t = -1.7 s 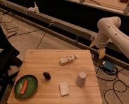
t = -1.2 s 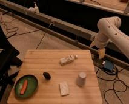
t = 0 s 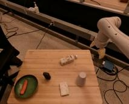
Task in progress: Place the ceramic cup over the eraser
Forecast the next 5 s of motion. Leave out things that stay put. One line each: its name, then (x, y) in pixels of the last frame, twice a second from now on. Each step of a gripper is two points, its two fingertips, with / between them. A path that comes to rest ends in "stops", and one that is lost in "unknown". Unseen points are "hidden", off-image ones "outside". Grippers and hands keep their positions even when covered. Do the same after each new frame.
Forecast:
robot's right gripper: (100, 59)/(92, 48) (100, 59)/(91, 48) (95, 61)/(84, 50) (90, 69)/(79, 57) (89, 69)/(79, 57) (90, 71)/(80, 59) (92, 75)/(82, 63) (92, 78)/(83, 66) (92, 78)/(82, 66) (91, 80)/(81, 68) (88, 83)/(78, 72)

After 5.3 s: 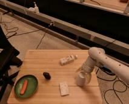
white ceramic cup: (81, 79) (80, 80) (80, 79) (80, 76) (80, 71) (74, 69) (66, 66) (62, 65) (60, 65) (52, 62) (48, 64)
robot's right gripper: (86, 84)/(77, 73) (83, 83)/(77, 76) (81, 78)/(80, 77) (81, 74)/(80, 73) (80, 69)/(79, 68) (74, 67)/(73, 67) (64, 66)/(63, 65) (61, 65)/(60, 64) (61, 65)/(60, 64) (51, 62)/(51, 61) (43, 63)/(41, 63)

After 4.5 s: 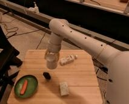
white ceramic cup: (52, 62) (48, 64) (44, 67) (44, 69) (46, 69) (47, 70) (48, 71) stops
robot's right gripper: (51, 62)/(51, 61) (43, 63)/(41, 63) (42, 67)/(41, 66) (44, 68)/(43, 68) (45, 68)/(44, 68) (47, 69)/(46, 69) (48, 71)/(46, 70) (48, 71)/(46, 70) (48, 71)/(46, 70) (49, 72)/(45, 71) (54, 73)/(40, 69)

